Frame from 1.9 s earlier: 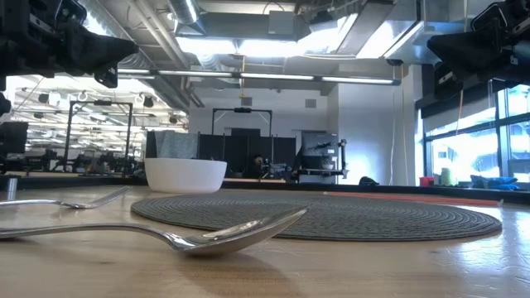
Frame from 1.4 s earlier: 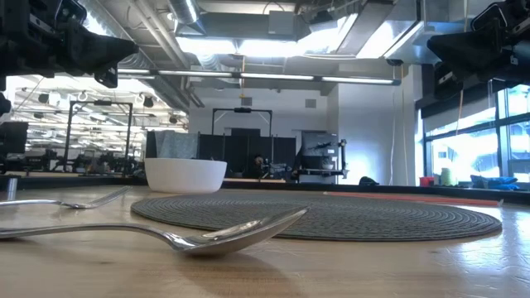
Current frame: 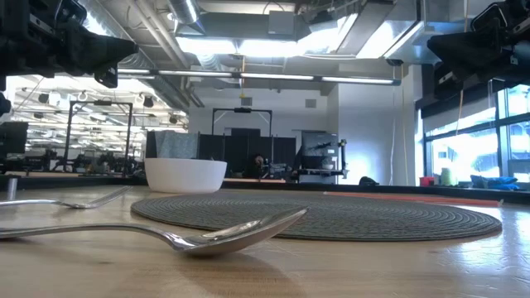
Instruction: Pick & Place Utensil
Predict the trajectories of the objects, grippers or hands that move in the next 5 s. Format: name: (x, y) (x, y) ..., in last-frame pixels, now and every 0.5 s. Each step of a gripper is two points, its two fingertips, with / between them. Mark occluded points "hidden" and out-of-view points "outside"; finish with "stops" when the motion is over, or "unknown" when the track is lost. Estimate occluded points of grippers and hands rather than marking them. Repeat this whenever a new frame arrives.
robot's left gripper: (136, 47)/(136, 47) (136, 47)/(136, 47) (136, 47)/(136, 46) (136, 47)/(136, 47) (136, 47)/(136, 46) (136, 42)/(136, 42) (132, 26)/(131, 26) (147, 66)/(147, 66) (150, 88)/(150, 88) (149, 92)/(149, 92) (153, 96)/(153, 96)
robot's right gripper: (428, 46)/(426, 48) (428, 46)/(426, 48) (428, 46)/(426, 48) (428, 46)/(426, 48) (428, 46)/(426, 48) (428, 45)/(426, 47) (428, 44)/(426, 46) (415, 52)/(414, 53) (411, 43)/(411, 44) (415, 44)/(414, 45) (415, 47)/(414, 48)

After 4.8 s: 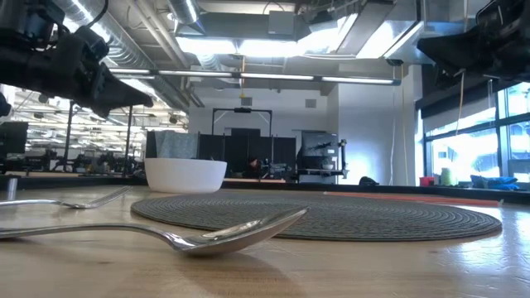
white bowl: (185, 175) (185, 175) (185, 175) (185, 175) (185, 175) (189, 172) (208, 157) (227, 141) (247, 132) (270, 149) (292, 165)
robot's left gripper: (150, 100)/(150, 100) (171, 96)/(171, 96) (211, 129)/(213, 129) (200, 136)/(207, 134) (199, 152)/(205, 150) (208, 163)/(213, 164) (206, 171)/(208, 172) (211, 166)/(211, 166) (251, 111)/(251, 111) (303, 144)/(302, 144) (303, 169)/(302, 169)

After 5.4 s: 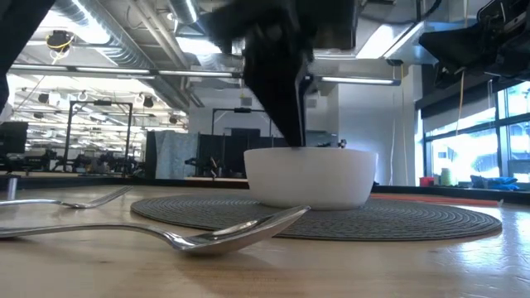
robot's left gripper: (304, 143)/(301, 141) (263, 21)/(263, 21) (187, 59)/(187, 59) (167, 101)/(167, 101) (155, 50)/(155, 50) (136, 30)/(136, 30) (131, 68)/(131, 68) (143, 84)/(142, 84) (151, 134)/(147, 129) (158, 192)/(131, 191) (158, 216)/(131, 223)
robot's right gripper: (417, 44)/(416, 46) (420, 43)/(418, 44) (421, 41)/(419, 43) (421, 41)/(419, 43) (420, 46)/(418, 47) (427, 41)/(426, 42) (428, 41)/(426, 43) (427, 42)/(426, 42) (425, 57)/(425, 57) (428, 61)/(428, 61) (429, 60)/(427, 61)

